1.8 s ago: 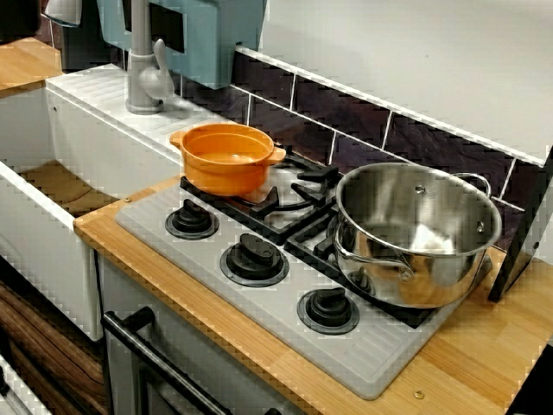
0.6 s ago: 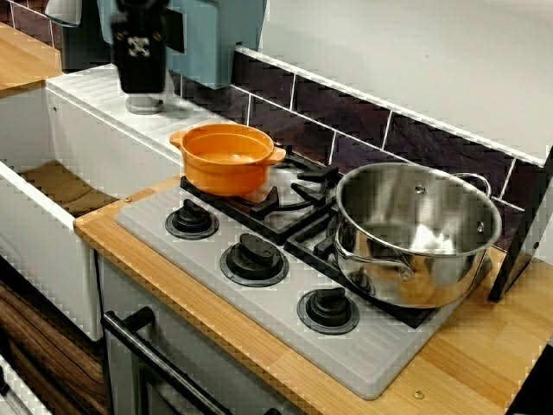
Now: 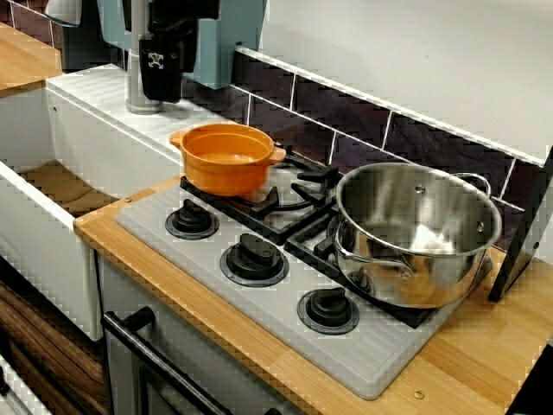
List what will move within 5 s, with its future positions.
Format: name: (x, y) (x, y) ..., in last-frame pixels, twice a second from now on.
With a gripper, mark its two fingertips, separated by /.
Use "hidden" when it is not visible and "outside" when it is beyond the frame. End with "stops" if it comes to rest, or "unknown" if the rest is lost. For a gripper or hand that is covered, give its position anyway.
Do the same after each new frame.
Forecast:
black robot gripper: (161, 100)/(179, 75) (186, 117)/(200, 91) (189, 121)/(203, 93) (218, 126)/(235, 99) (223, 137)/(248, 112) (210, 149)/(238, 125) (197, 161)/(229, 138) (204, 179)/(235, 156) (211, 187)/(241, 161) (218, 192)/(246, 161) (219, 189)/(244, 163)

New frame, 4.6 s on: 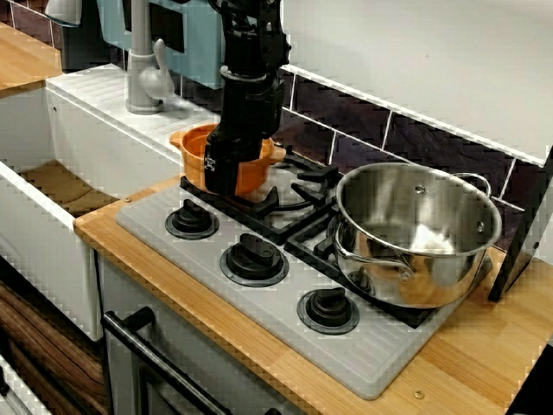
orange pot: (227, 159) (236, 158) (245, 158) (254, 152) (261, 154) (270, 152) (270, 144) (265, 125) (264, 115) (264, 111) (268, 120)
black robot gripper: (219, 193)/(248, 161) (219, 188)/(243, 164) (219, 183)/(237, 167) (221, 177)/(238, 164) (223, 177)/(241, 165) (228, 174)/(247, 162) (224, 165)/(243, 153) (219, 147)/(237, 135) (216, 137)/(235, 125) (215, 133)/(234, 121) (221, 139)/(240, 128)

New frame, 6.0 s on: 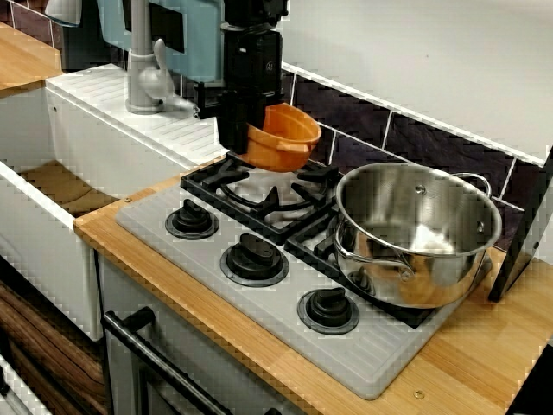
orange pot: (276, 136) (273, 143) (271, 150) (268, 156) (262, 157) stops
black robot gripper: (233, 151)/(252, 140) (234, 158)/(253, 147) (235, 165)/(254, 154) (236, 168)/(257, 154) (218, 169)/(247, 156) (205, 169)/(237, 157) (216, 141)/(244, 129) (234, 121)/(258, 101) (240, 120)/(263, 99) (254, 129)/(275, 107) (269, 139)/(289, 116)

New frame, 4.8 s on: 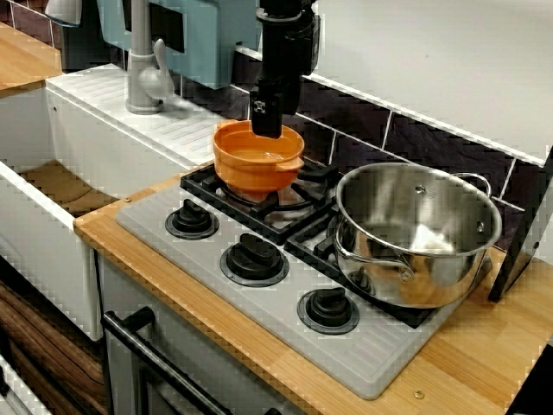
orange pot: (259, 156) (259, 157) (258, 157) (258, 157) (262, 160) (270, 165) (266, 167) (257, 169) (252, 171) (254, 170) (256, 167)
black robot gripper: (266, 137)/(286, 114) (272, 142)/(291, 120) (274, 146)/(293, 126) (277, 150)/(294, 132) (277, 147)/(291, 133) (280, 143)/(288, 135) (275, 144)/(281, 136) (259, 146)/(263, 137) (249, 147)/(251, 139) (249, 144)/(250, 136) (250, 138)/(249, 131)

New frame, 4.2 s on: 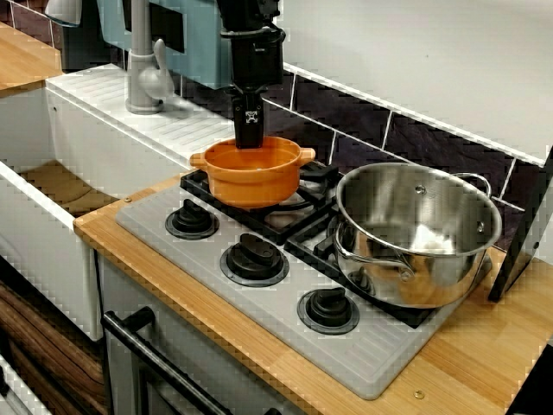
black robot gripper: (249, 148)/(251, 139) (250, 142)/(249, 134) (250, 136)/(248, 128) (251, 130)/(247, 123) (251, 134)/(245, 123) (250, 140)/(243, 124) (250, 144)/(242, 125) (253, 142)/(241, 126) (256, 144)/(240, 128) (259, 148)/(241, 131) (259, 152)/(239, 133)

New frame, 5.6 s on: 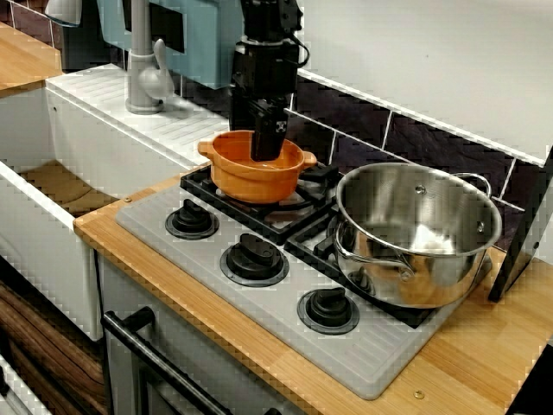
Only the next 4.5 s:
orange pot: (257, 167) (258, 167) (267, 169) (245, 166) (233, 156) (232, 154) (233, 144) (233, 131) (228, 126) (230, 131)
black robot gripper: (264, 160)/(242, 138) (262, 157)/(246, 142) (256, 153)/(251, 144) (236, 148)/(233, 139) (227, 139)/(225, 131) (229, 136)/(226, 127) (233, 124)/(232, 116) (238, 112)/(239, 103) (241, 109)/(246, 101) (245, 116)/(251, 108)

